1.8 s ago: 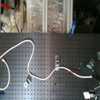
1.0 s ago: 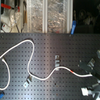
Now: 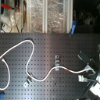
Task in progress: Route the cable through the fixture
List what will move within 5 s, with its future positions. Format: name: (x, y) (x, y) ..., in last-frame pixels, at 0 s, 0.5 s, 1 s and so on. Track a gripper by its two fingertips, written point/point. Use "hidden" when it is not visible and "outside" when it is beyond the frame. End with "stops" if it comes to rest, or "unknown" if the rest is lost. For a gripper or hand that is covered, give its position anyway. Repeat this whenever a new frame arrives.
white cable with red marker: (32, 77) (32, 77) (32, 77) (32, 77) (32, 77) (31, 78) (31, 79) stops
robot gripper: (95, 70)/(93, 72) (94, 67)/(93, 69) (94, 66)/(92, 68) (94, 65)/(93, 67) (95, 64)/(93, 66) (92, 62)/(91, 63) (90, 60)/(88, 62) (88, 59)/(86, 61) (85, 59)/(84, 60) (85, 66)/(83, 67) (87, 72)/(85, 74)

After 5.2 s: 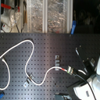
white cable with red marker: (31, 79) (31, 79) (32, 78) (32, 77) (33, 76) (34, 76) (34, 76) (34, 76) (34, 77) (34, 78) (34, 78)
robot gripper: (88, 75)/(86, 76) (91, 74)/(89, 75) (92, 71)/(90, 72) (93, 68)/(91, 69) (95, 65)/(93, 66) (96, 63)/(94, 64) (96, 62)/(94, 63) (95, 60)/(92, 60) (92, 53)/(90, 54) (87, 51)/(85, 52) (84, 50)/(82, 51)

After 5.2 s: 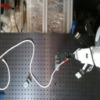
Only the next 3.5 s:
white cable with red marker: (34, 78) (34, 77) (35, 76) (36, 76) (37, 75) (37, 75) (37, 76) (36, 77)
robot gripper: (84, 50)/(81, 51) (90, 50)/(88, 50) (95, 47)/(92, 48) (95, 46)/(93, 46) (96, 42)/(93, 43) (96, 39)/(94, 39) (90, 37)/(87, 37) (83, 35)/(81, 35)

